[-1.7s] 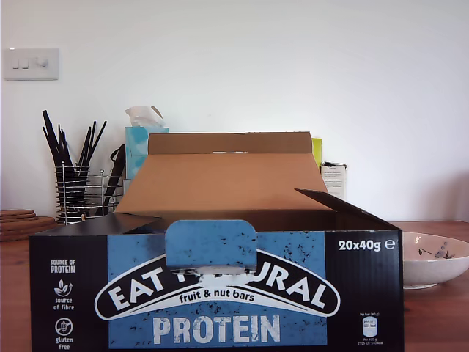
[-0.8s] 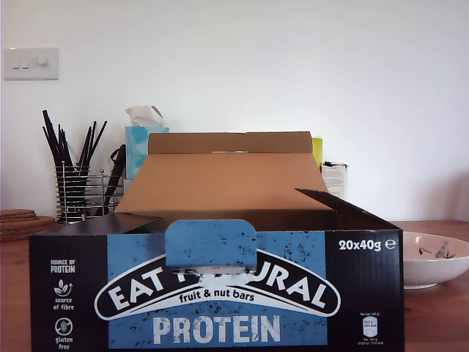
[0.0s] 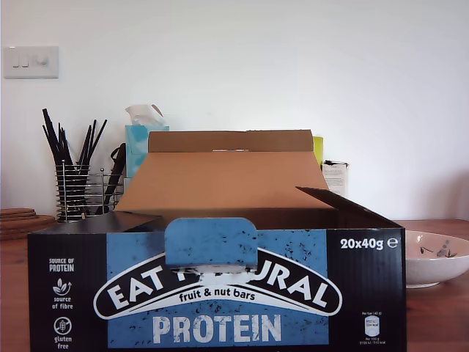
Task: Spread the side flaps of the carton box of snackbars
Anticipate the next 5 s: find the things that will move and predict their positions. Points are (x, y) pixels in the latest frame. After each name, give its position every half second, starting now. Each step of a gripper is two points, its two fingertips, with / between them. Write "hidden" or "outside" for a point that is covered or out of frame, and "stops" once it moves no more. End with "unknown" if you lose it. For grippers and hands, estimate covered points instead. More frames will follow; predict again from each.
robot's left gripper: outside outside (57, 60)/(57, 59) (173, 130)/(174, 129) (273, 154)/(273, 154) (309, 208)/(310, 208) (351, 178)/(351, 178) (396, 179)/(397, 179) (461, 207)/(461, 207) (450, 242)/(451, 242) (402, 194)/(403, 194)

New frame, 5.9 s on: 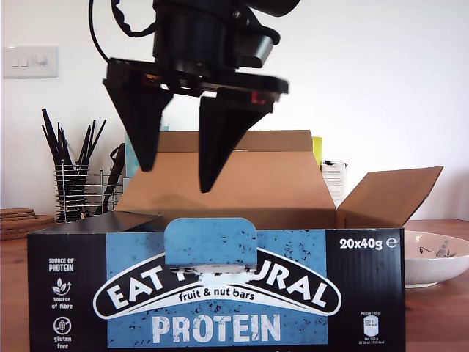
snack bar carton box: (225, 249) (225, 249) (225, 249) (224, 249) (223, 248) (215, 247) (187, 249) (177, 249) (177, 249) (177, 249) (189, 248)
robot's left gripper: (150, 172)/(205, 193) (130, 144)/(193, 164) (90, 202)/(160, 222) (71, 222)/(142, 244) (66, 225)/(137, 248) (47, 165)/(120, 179) (9, 163)/(82, 187) (0, 156)/(73, 181) outside/(42, 171) outside outside

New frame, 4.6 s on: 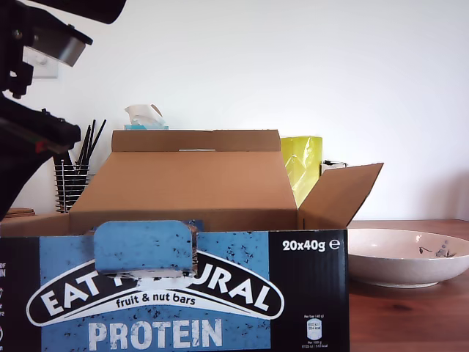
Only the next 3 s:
snack bar carton box: (177, 249) (193, 248) (204, 248) stops
robot's left gripper: outside outside outside/(1, 212) outside outside outside (3, 27)/(3, 26)

